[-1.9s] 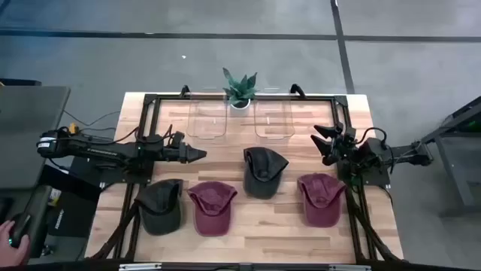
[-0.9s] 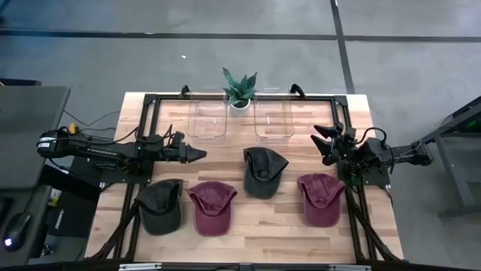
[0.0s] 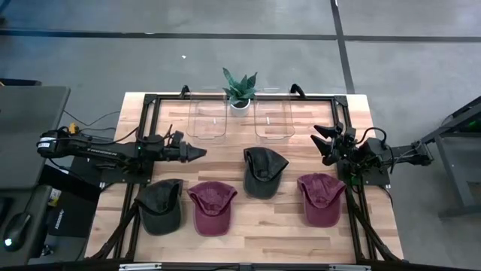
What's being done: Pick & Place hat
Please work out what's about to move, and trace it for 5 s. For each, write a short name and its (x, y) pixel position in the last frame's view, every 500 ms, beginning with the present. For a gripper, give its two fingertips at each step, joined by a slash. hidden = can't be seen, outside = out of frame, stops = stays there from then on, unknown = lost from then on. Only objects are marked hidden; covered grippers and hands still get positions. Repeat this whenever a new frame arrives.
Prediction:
robot's left gripper: (205, 154)/(207, 152) (207, 165)/(205, 167) (199, 146)/(205, 152) (175, 152)/(187, 153) (165, 165)/(177, 169) (165, 177)/(177, 181) (169, 183)/(182, 188) (172, 186)/(185, 191) (171, 191)/(184, 196) (169, 194)/(182, 198) (172, 196)/(179, 198)

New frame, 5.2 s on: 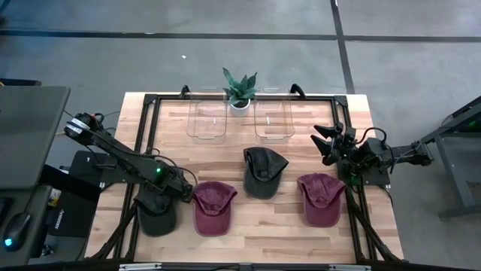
black baseball cap: (157, 208) (156, 209) (156, 203) (159, 188) (163, 167) (169, 143) (177, 119) (186, 111) (195, 107) (201, 110) (205, 116)
robot's left gripper: (174, 197)/(177, 198) (174, 199)/(174, 199) (175, 197)/(175, 197) (172, 185)/(172, 185) (174, 167)/(174, 167) (176, 140)/(176, 140) (187, 117)/(187, 117) (190, 100)/(190, 100) (207, 99)/(207, 99) (212, 106)/(212, 106) (214, 112)/(214, 112)

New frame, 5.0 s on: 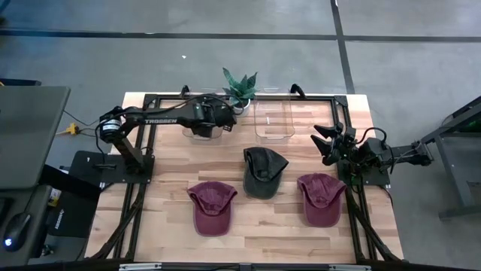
robot's left gripper: (214, 112)/(214, 112) (212, 114)/(213, 114) (208, 112)/(216, 114) (204, 110)/(217, 113) (204, 113)/(217, 117) (205, 127)/(216, 132) (196, 137)/(207, 144) (187, 149)/(196, 154) (180, 165)/(184, 171) (181, 172)/(184, 178) (185, 180)/(188, 187)

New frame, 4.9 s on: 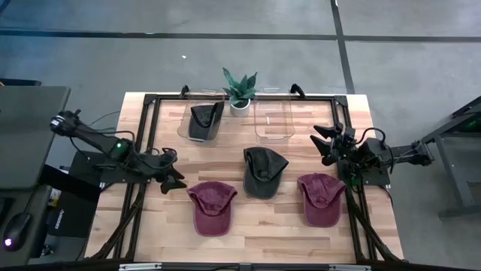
robot's left gripper: (184, 178)/(187, 186) (190, 185)/(193, 193) (196, 191)/(199, 198) (195, 187)/(198, 195) (191, 174)/(196, 180) (189, 164)/(194, 169) (191, 162)/(195, 168) (191, 155)/(196, 161) stops

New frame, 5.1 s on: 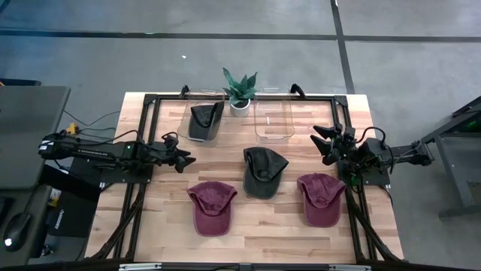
robot's right gripper: (311, 136)/(313, 127) (311, 135)/(313, 127) (308, 146)/(309, 135) (302, 147)/(307, 138) (292, 159)/(300, 159) (281, 162)/(290, 163) (273, 165)/(282, 166) (271, 164)/(279, 165) (273, 164)/(277, 164) (274, 165)/(274, 165) (272, 166)/(272, 166)

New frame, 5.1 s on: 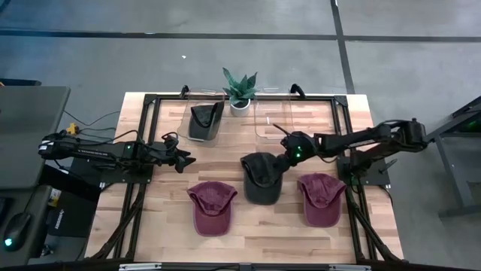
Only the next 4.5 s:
black baseball cap: (262, 178) (265, 178) (268, 176) (265, 167) (262, 158) (265, 157) (263, 154) (262, 155) (260, 153) (256, 153)
robot's right gripper: (272, 167)/(272, 167) (275, 170)/(275, 170) (277, 166)/(277, 166) (279, 162)/(279, 162) (275, 153)/(275, 153) (277, 151)/(277, 151) (276, 149)/(276, 149) (275, 146)/(275, 146) (273, 143)/(273, 143) (267, 142)/(267, 142)

